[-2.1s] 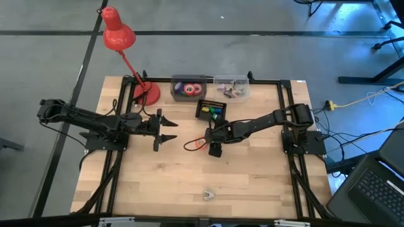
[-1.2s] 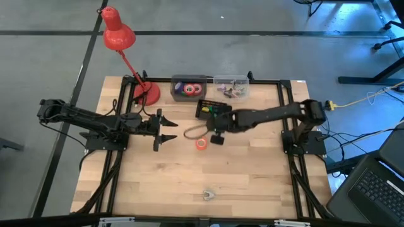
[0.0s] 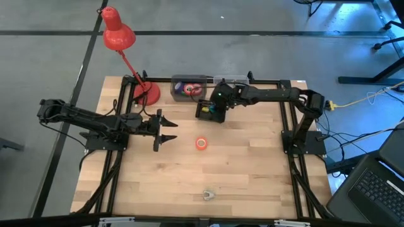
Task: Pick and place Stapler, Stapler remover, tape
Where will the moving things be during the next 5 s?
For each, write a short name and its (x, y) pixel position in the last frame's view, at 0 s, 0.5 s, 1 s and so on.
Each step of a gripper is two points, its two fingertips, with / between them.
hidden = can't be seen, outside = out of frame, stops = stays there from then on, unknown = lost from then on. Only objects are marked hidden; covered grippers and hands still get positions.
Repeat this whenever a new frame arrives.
robot's right gripper: (213, 109)/(215, 105) (209, 121)/(211, 114) (219, 178)/(218, 170) (212, 181)/(212, 173) (208, 190)/(208, 182) (206, 194)/(206, 189) (206, 190)/(206, 186) (207, 191)/(208, 186) (208, 191)/(208, 189) (209, 179)/(209, 179) (222, 128)/(222, 128)

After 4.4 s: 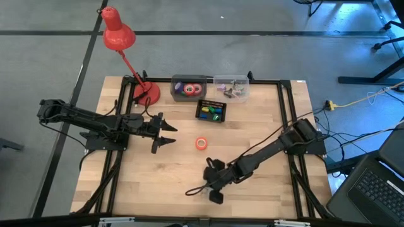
white staple remover: (210, 194) hidden hidden hidden hidden (219, 92) stops
robot's left gripper: (178, 131)/(177, 140) (178, 131)/(177, 140) (178, 132)/(176, 141) (178, 131)/(177, 141) (178, 132)/(177, 141) (178, 132)/(177, 141) (178, 127)/(178, 136) (189, 130)/(189, 139) (200, 128)/(200, 137) (199, 132)/(199, 140) (201, 136)/(202, 143)
robot's right gripper: (206, 186)/(206, 186) (219, 138)/(219, 138) (229, 92)/(229, 92) (229, 85)/(229, 85) (223, 90)/(223, 90) (223, 87)/(225, 85) (213, 106)/(213, 102) (237, 130)/(237, 126) stops

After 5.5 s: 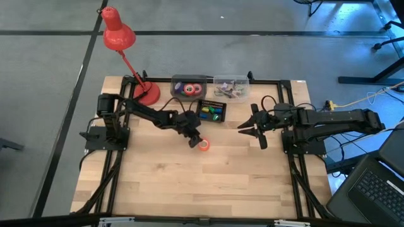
orange tape roll: (204, 144) (203, 144) (204, 139) (203, 127) (195, 91) (195, 88) (197, 87) stops
robot's left gripper: (200, 135)/(203, 141) (201, 136)/(203, 142) (203, 141)/(204, 142) (207, 123)/(207, 124) (196, 88)/(197, 89) (192, 83)/(193, 84) (198, 83)/(199, 84) (198, 82)/(200, 87) (197, 69)/(201, 76) (201, 83)/(202, 91) (198, 101)/(196, 108)

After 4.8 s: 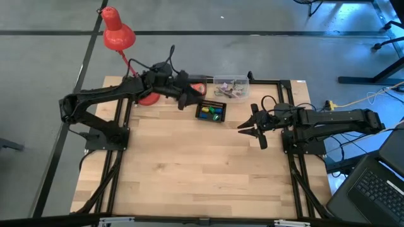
robot's left gripper: (202, 94)/(203, 100) (177, 107)/(173, 118) (160, 119)/(157, 130) (155, 124)/(153, 135) (160, 123)/(159, 134) (160, 128)/(158, 139) (160, 133)/(157, 143) stops
robot's right gripper: (238, 132)/(238, 128) (238, 132)/(238, 128) (238, 132)/(238, 128) (238, 132)/(238, 128) (238, 132)/(238, 128) (238, 132)/(238, 128) (238, 132)/(238, 128) (238, 132)/(238, 128) (237, 128)/(237, 124) (252, 126)/(251, 122) (256, 130)/(255, 126)

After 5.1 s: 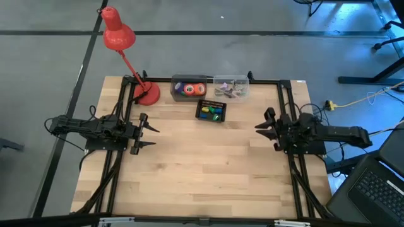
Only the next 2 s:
robot's right gripper: (256, 131)/(255, 127) (260, 134)/(258, 130) (266, 138)/(264, 134) (258, 122)/(258, 118) (258, 120)/(258, 116)

